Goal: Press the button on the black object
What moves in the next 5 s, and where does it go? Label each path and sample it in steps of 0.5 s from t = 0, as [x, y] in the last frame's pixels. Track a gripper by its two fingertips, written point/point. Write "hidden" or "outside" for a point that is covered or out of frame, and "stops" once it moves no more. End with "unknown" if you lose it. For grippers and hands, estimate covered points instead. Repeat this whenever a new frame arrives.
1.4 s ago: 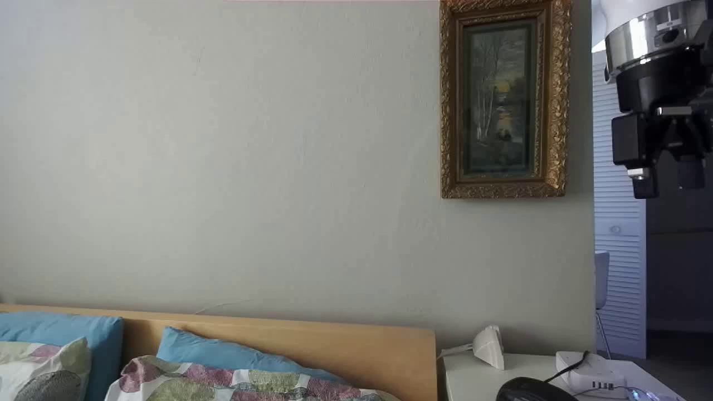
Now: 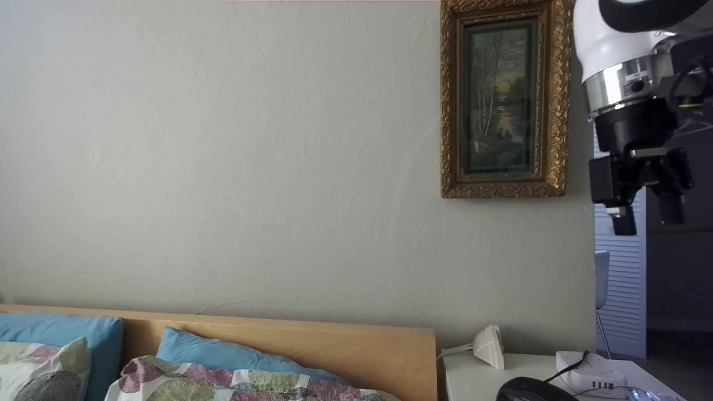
gripper: [673, 224]/[628, 234] [622, 269]/[586, 276] [580, 302]/[570, 304] [555, 310]/[555, 311] [552, 323]/[552, 323] [528, 345]/[528, 345] [511, 348]/[511, 348] [513, 358]/[513, 358] [521, 365]/[521, 366] [524, 376]/[523, 376] [520, 380]/[520, 380]

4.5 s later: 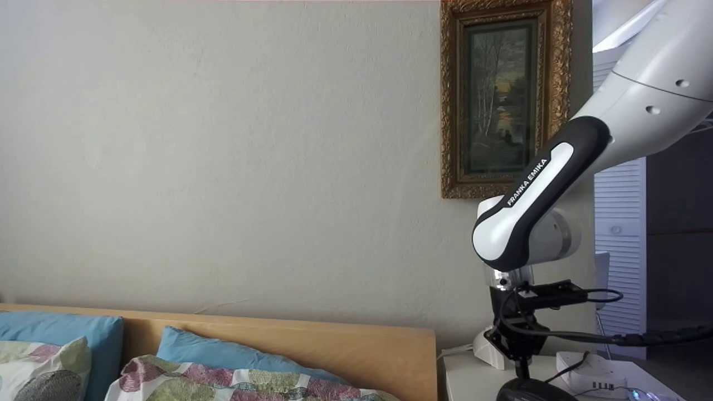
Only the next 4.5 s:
gripper: [524, 377]/[523, 377] [520, 380]/[520, 380] [517, 381]/[517, 381] [517, 381]/[517, 381] [517, 381]/[517, 381] [503, 366]/[502, 367] [490, 321]/[490, 321] [521, 301]/[504, 305] [537, 279]/[494, 285] [540, 274]/[491, 281]

